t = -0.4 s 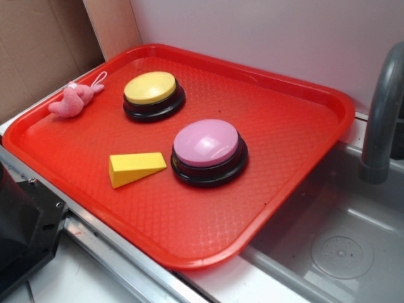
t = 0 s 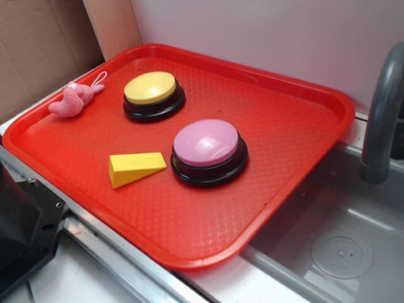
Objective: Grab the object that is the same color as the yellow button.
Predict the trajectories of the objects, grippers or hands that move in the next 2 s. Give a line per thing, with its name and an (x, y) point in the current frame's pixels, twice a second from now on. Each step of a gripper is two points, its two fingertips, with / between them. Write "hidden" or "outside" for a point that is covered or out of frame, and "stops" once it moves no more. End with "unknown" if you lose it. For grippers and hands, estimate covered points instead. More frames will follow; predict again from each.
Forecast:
robot's right gripper: outside/(18, 2) (59, 59)/(82, 76) (111, 113)/(127, 138) (128, 165)/(136, 194) (126, 176)/(133, 199)

